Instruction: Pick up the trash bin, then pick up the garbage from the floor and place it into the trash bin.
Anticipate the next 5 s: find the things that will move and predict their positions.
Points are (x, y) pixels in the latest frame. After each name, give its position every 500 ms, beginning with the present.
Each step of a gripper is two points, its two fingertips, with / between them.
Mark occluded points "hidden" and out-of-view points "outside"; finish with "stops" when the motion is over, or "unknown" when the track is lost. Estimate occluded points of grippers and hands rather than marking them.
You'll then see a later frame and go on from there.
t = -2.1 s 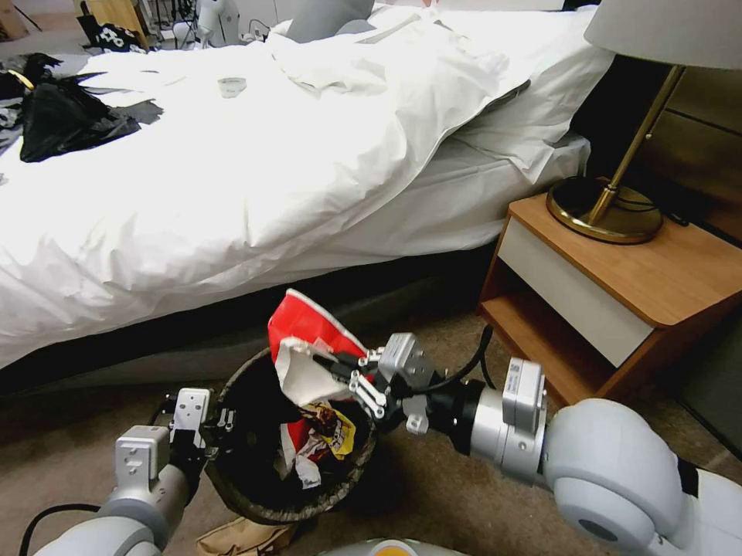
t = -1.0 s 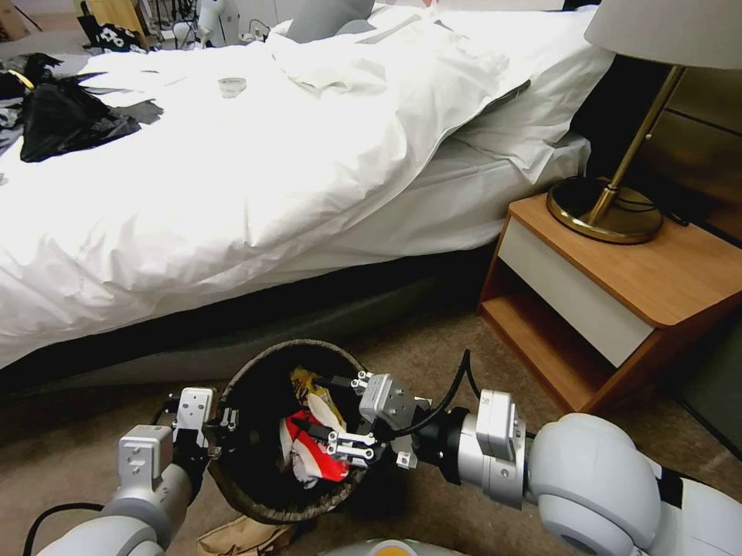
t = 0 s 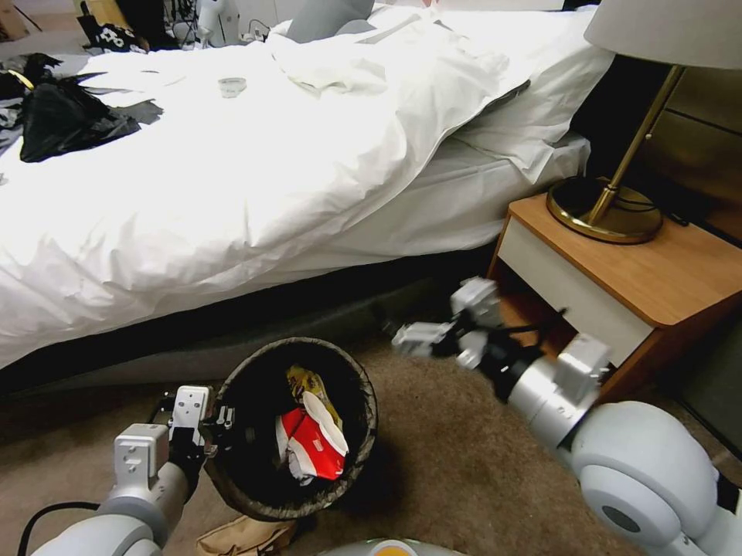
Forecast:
brown paper bag: (246, 537) (246, 537) (246, 537) (250, 535) (275, 521) (306, 502) (336, 488) (365, 482) (392, 481) (416, 481) (425, 475)
robot's right gripper: (434, 265)/(379, 300) (561, 260)/(492, 274) (558, 260)/(490, 274) (564, 301)/(496, 311) (561, 321)/(495, 328) (563, 326)/(497, 332) (564, 328)/(498, 333) stops

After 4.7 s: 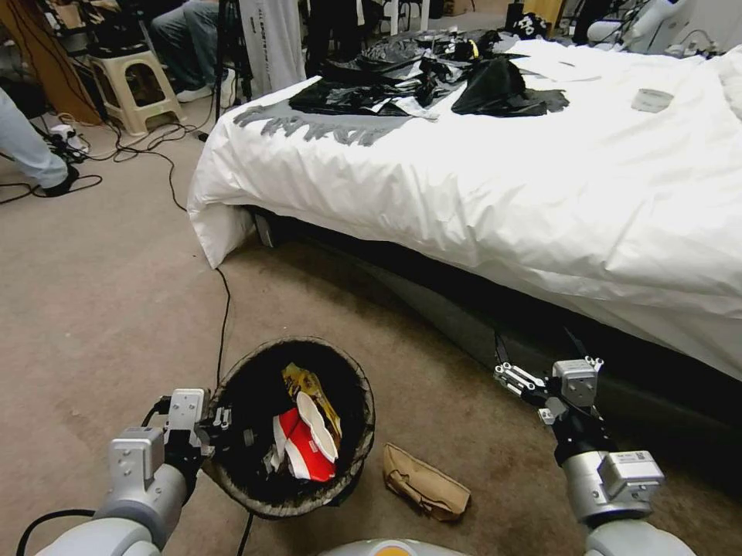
black trash bin: (289, 429) (289, 427) (290, 426) (290, 425) (285, 424) (265, 417) (270, 416) stops
crushed red and white paper cup: (307, 438) (308, 437) (308, 436) (308, 436) (302, 435) (284, 427) (289, 425) stops
brown paper bag: (425, 482) (425, 470) (424, 458) (423, 440) (421, 434) stops
yellow snack wrapper: (312, 396) (312, 395) (313, 394) (313, 394) (308, 394) (291, 389) (296, 387) stops
robot's left gripper: (228, 392)/(229, 392) (229, 390)/(229, 390) (229, 389)/(229, 389) (229, 389)/(229, 389) (229, 390)/(229, 390) (203, 386)/(204, 386) (207, 383)/(208, 383) stops
robot's right gripper: (563, 329)/(498, 334) (567, 333)/(502, 336) (566, 334)/(500, 337) (566, 334)/(500, 337) (559, 332)/(495, 337) (497, 332)/(448, 356) (465, 386)/(430, 415) (451, 414)/(417, 443) (453, 414)/(420, 439) (452, 415)/(420, 441) (444, 417)/(413, 445)

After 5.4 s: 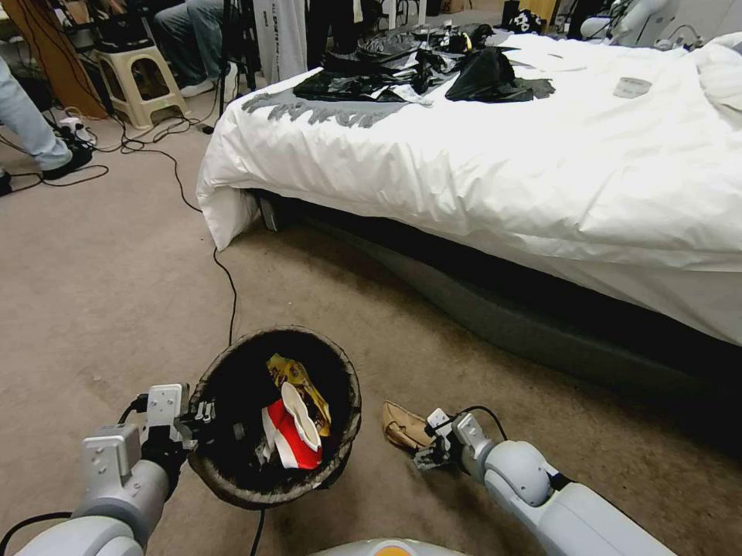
brown paper bag: (421, 434) (420, 432) (419, 429) (419, 425) (428, 376) (422, 332) (350, 312) (296, 325) (280, 378) (272, 416) (257, 437)
robot's right gripper: (438, 418)/(408, 447) (439, 421)/(410, 451) (436, 424)/(413, 448) (425, 430)/(417, 437) (430, 411)/(430, 412) (433, 325)/(433, 325) (372, 277)/(372, 277) (296, 328)/(296, 328) (282, 386)/(280, 388) (291, 379)/(265, 411) (324, 333)/(274, 385)

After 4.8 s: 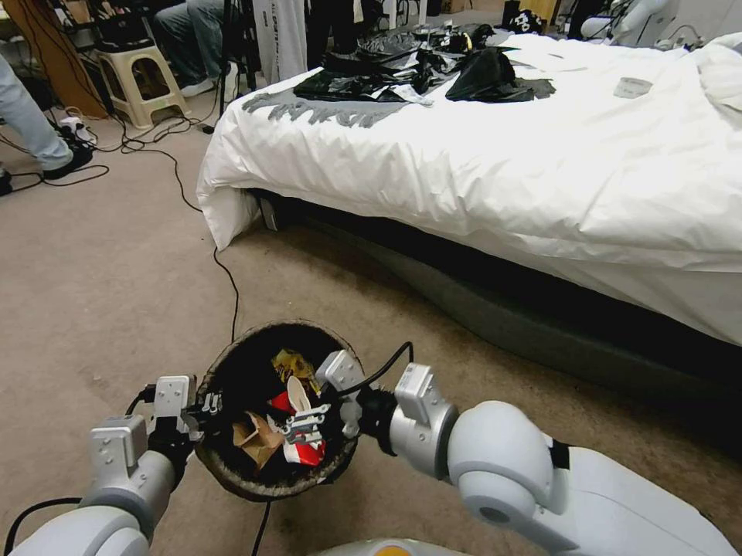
black trash bin: (281, 410) (280, 409) (277, 409) (274, 409) (271, 409) (269, 409) (268, 408) (267, 408) (267, 408) (230, 408) (192, 414)
crushed red and white paper cup: (298, 422) (295, 421) (293, 420) (290, 420) (288, 419) (287, 418) (285, 417) (285, 417) (284, 417) (253, 415) (221, 420)
brown paper bag: (257, 438) (255, 437) (253, 438) (251, 439) (249, 440) (247, 439) (246, 438) (245, 438) (243, 438) (210, 442) (176, 451)
yellow snack wrapper: (304, 382) (303, 381) (300, 381) (297, 381) (294, 381) (291, 380) (290, 379) (289, 379) (289, 379) (256, 378) (224, 382)
robot's left gripper: (219, 377)/(219, 377) (216, 376)/(217, 376) (216, 376)/(217, 376) (207, 382)/(208, 382) (205, 383)/(206, 383) (203, 382)/(203, 382) (202, 381)/(203, 380) (202, 380)/(203, 380) (201, 380)/(202, 380) (183, 383)/(184, 383) (118, 396)/(119, 396)
robot's right gripper: (309, 355)/(266, 404) (393, 262)/(335, 300) (572, 255)/(501, 275) (581, 302)/(509, 311) (570, 304)/(500, 312) (562, 311)/(495, 320) (559, 315)/(492, 323) (555, 316)/(489, 324) (552, 317)/(486, 325) stops

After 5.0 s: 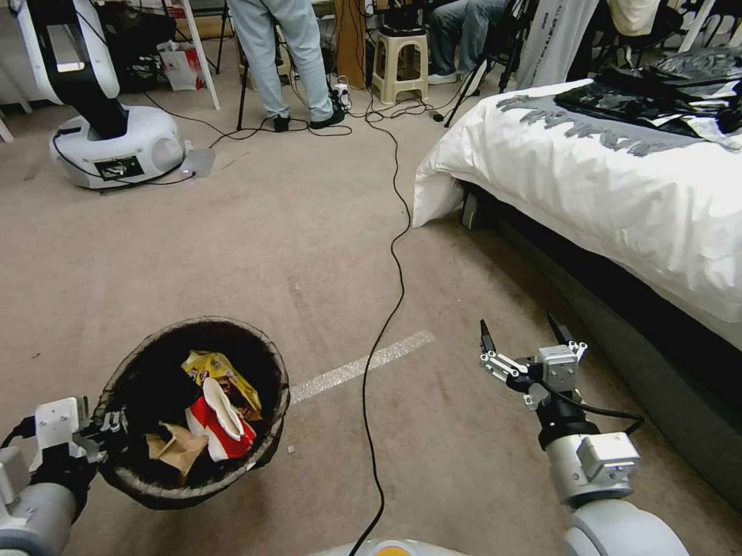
black trash bin: (192, 414) (211, 414) (215, 416) (217, 415) (219, 414) (225, 411) (246, 397) (248, 393) (249, 408) (257, 417) (265, 424)
crushed red and white paper cup: (221, 420) (238, 423) (241, 424) (242, 424) (244, 423) (249, 420) (269, 408) (272, 402) (272, 415) (281, 422) (288, 428)
brown paper bag: (176, 451) (194, 449) (197, 452) (198, 451) (200, 450) (205, 446) (227, 431) (234, 427) (239, 439) (249, 447) (257, 452)
yellow snack wrapper: (224, 382) (240, 383) (243, 385) (245, 384) (246, 384) (251, 381) (271, 370) (271, 366) (271, 382) (280, 393) (286, 401)
robot's left gripper: (118, 396)/(119, 396) (139, 394)/(140, 394) (144, 396)/(145, 396) (145, 395)/(146, 395) (146, 395)/(147, 395) (151, 392)/(152, 391) (179, 375)/(180, 374) (181, 379)/(182, 379) (185, 399)/(186, 399) (198, 409)/(198, 409) (207, 416)/(208, 415)

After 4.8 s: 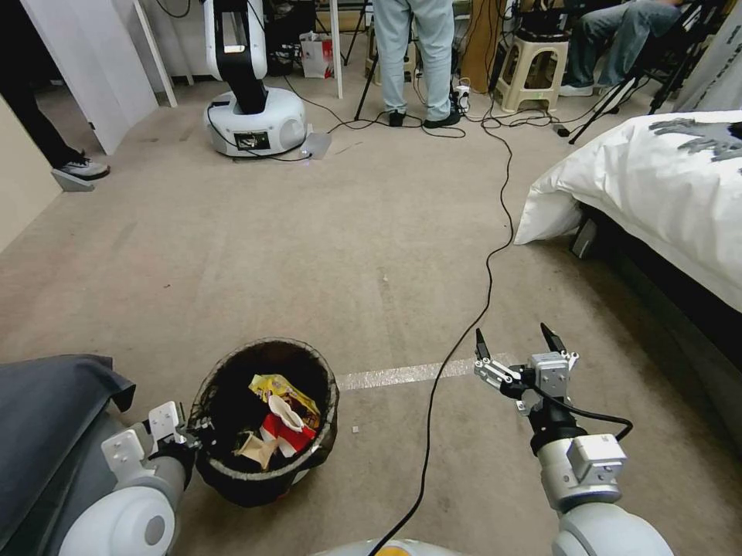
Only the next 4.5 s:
robot's left gripper: (203, 413)/(204, 412) (209, 420)/(210, 420) (213, 424)/(213, 424) (211, 427)/(216, 424) (195, 431)/(228, 415) (171, 425)/(225, 400) (150, 405)/(209, 385) (86, 353)/(170, 345) (80, 363)/(172, 354) (84, 366)/(176, 356)
robot's right gripper: (542, 326)/(479, 331) (542, 326)/(479, 331) (542, 325)/(479, 330) (541, 325)/(478, 330) (538, 326)/(476, 331) (535, 328)/(472, 334) (535, 328)/(473, 334) (553, 329)/(487, 330) (571, 341)/(500, 340) (572, 340)/(501, 340)

